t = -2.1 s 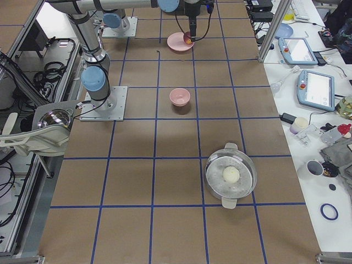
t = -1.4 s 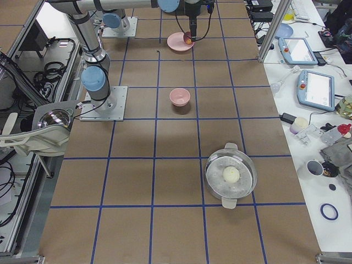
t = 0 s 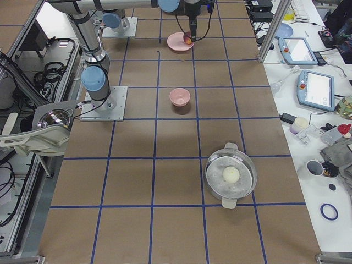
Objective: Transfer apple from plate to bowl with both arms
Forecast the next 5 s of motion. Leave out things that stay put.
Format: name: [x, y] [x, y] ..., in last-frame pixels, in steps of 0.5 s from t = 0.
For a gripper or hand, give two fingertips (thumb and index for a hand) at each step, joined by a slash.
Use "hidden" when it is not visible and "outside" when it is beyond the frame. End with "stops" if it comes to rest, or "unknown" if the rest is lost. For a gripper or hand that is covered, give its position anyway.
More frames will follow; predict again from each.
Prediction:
red apple: [188, 38] [188, 38] [188, 38] [188, 38] [189, 36] [192, 32] [193, 30] [191, 29] [190, 29] hidden hidden
small pink bowl: [180, 97] [180, 97] [180, 97] [180, 97] [180, 97] [180, 97] [180, 94] [182, 88] [183, 83] [183, 77] [182, 71]
right gripper: [194, 41]/[194, 37] [194, 45]/[194, 41] [194, 49]/[194, 45] [195, 53]/[195, 48] [192, 80]/[192, 75] [186, 99]/[186, 93] [184, 106]/[184, 100] [185, 99]/[185, 94] [186, 91]/[186, 88] [185, 85]/[185, 82] [185, 80]/[185, 77]

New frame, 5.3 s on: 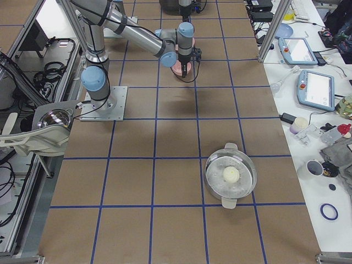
right gripper: [184, 76]/[184, 74] [187, 66]/[187, 62] [189, 55]/[189, 51] [192, 44]/[192, 40] [195, 43]/[195, 38] stops
left gripper: [186, 34]/[186, 28] [184, 44]/[184, 38] [183, 55]/[183, 48] [182, 65]/[182, 58] [182, 68]/[181, 63] [187, 53]/[187, 48] [191, 42]/[190, 36] outside outside outside outside
human hand: outside outside outside outside outside outside outside [311, 7]/[307, 9] [307, 6]/[302, 7] [300, 5]/[296, 5] [297, 5]/[292, 3]

